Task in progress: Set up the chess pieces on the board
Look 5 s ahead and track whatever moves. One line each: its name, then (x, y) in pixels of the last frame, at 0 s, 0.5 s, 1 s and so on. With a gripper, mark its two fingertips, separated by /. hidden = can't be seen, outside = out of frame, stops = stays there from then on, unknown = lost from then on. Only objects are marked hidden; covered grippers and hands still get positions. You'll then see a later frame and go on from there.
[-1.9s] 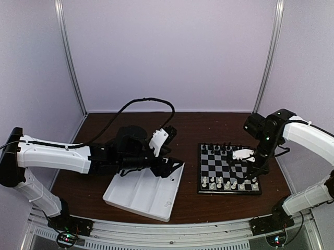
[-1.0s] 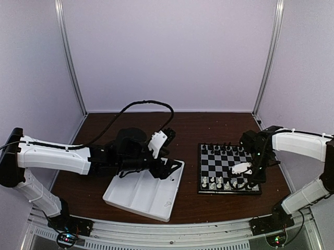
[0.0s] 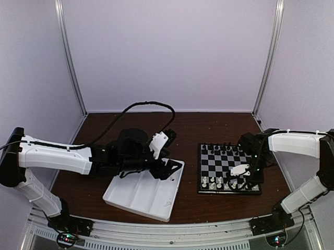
robot's left gripper: (170, 154)/(181, 165) (170, 154)/(181, 166) (168, 154)/(180, 166) (162, 163)/(172, 171) (161, 173)/(171, 179) (169, 174)/(176, 176) (169, 176)/(175, 178) (170, 177)/(176, 178) (168, 178)/(174, 180) (168, 180)/(171, 181) (166, 180)/(169, 181)
robot's right gripper: (250, 187)/(250, 184) (251, 186)/(251, 184) (253, 187)/(252, 182) (248, 173)/(248, 167) (237, 167)/(239, 161) stops

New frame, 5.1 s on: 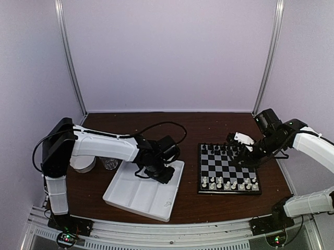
white pawn: hidden hidden hidden (190, 160) (190, 160) (196, 161) (217, 163) (239, 172) (239, 177) (240, 180) (240, 180)
robot's left gripper: (165, 179)/(167, 180) (177, 165)/(179, 167) (187, 163)/(188, 165) (188, 162)/(190, 165) (189, 163)/(191, 165) (188, 160)/(195, 174) (157, 152)/(174, 167) (158, 156)/(172, 168) (154, 159)/(168, 171) stops
robot's right gripper: (235, 165)/(236, 160) (221, 148)/(222, 143) (202, 154)/(200, 152) (195, 160)/(193, 160) (190, 161)/(190, 161) (190, 160)/(190, 160) (222, 159)/(222, 158) (240, 171)/(240, 170) (239, 177)/(240, 176) (240, 178)/(240, 177) (239, 180)/(240, 177)

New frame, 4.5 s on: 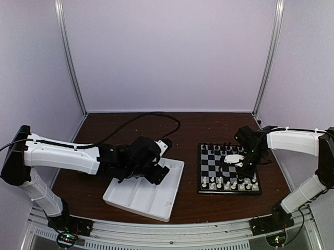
white pawn: (168, 204) (168, 204) (168, 204) (168, 204) (168, 204) hidden hidden hidden (167, 213) stops
robot's left gripper: (154, 160)/(168, 171) (154, 160)/(168, 171) (153, 159)/(166, 168) (170, 165)/(176, 169) (162, 183)/(169, 189) (164, 192)/(170, 199) (166, 197)/(171, 203) (164, 192)/(169, 200) (157, 194)/(162, 202) (156, 195)/(161, 204) (163, 203)/(166, 213)
robot's right gripper: (240, 178)/(240, 177) (239, 180)/(240, 177) (240, 173)/(241, 169) (240, 166)/(242, 160) (239, 165)/(241, 159) (240, 164)/(242, 159) (241, 164)/(243, 159) (239, 165)/(241, 160) (238, 164)/(241, 158) (238, 165)/(240, 159) (237, 167)/(239, 161)

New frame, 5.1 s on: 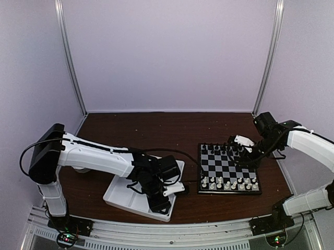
white pawn: (165, 212) (166, 212) (167, 213) (167, 213) (167, 212) (169, 210) (171, 208) (170, 207) (171, 205) (172, 204) (173, 203)
robot's left gripper: (163, 204)/(166, 213) (171, 167)/(176, 174) (172, 165)/(176, 172) (172, 166)/(176, 173) (172, 166)/(176, 173) (174, 166)/(180, 172) (172, 162)/(177, 165) (169, 161)/(173, 164) (170, 160)/(174, 162) (171, 165)/(173, 166) (165, 163)/(169, 165)

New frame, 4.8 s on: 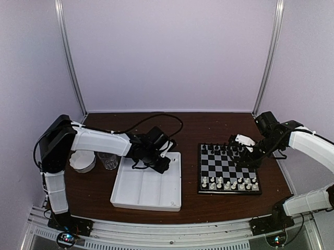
white pawn: (174, 160) hidden hidden hidden hidden hidden hidden hidden hidden hidden (182, 147)
robot's left gripper: (165, 167)/(168, 168) (169, 160)/(174, 160) (171, 158)/(176, 158) (170, 160)/(175, 160) (167, 161)/(173, 162) (169, 158)/(174, 159) (168, 157)/(175, 158) (173, 159)/(175, 159) (168, 165)/(170, 166) (168, 156)/(170, 157) (176, 150)/(178, 150)
robot's right gripper: (237, 166)/(240, 161) (238, 166)/(240, 160) (237, 165)/(240, 160) (238, 165)/(240, 160) (237, 165)/(240, 160) (238, 165)/(240, 160) (238, 165)/(240, 160) (238, 165)/(240, 160) (238, 166)/(240, 160) (229, 150)/(231, 144) (196, 144)/(198, 139)

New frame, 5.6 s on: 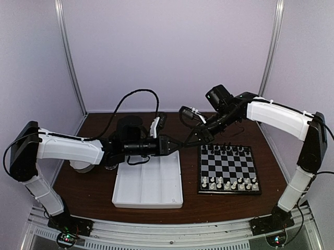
white pawn: hidden hidden (197, 151) (229, 167) (234, 174) (235, 180) stops
robot's left gripper: (181, 145)/(183, 145) (181, 146)/(183, 146) (171, 145)/(177, 145) (160, 150)/(168, 152) (160, 152)/(168, 154) (160, 153)/(168, 155) (159, 154)/(168, 156) (160, 154)/(169, 156) (162, 157)/(170, 161) (166, 189)/(171, 197) (165, 194)/(170, 202)
robot's right gripper: (184, 146)/(185, 144) (184, 145)/(185, 144) (201, 149)/(201, 148) (234, 167)/(234, 166) (237, 173)/(237, 172) (237, 181)/(237, 180) (235, 181)/(235, 180) (235, 181)/(236, 179) (238, 175)/(238, 170) (239, 164)/(241, 159) (239, 165)/(241, 159)

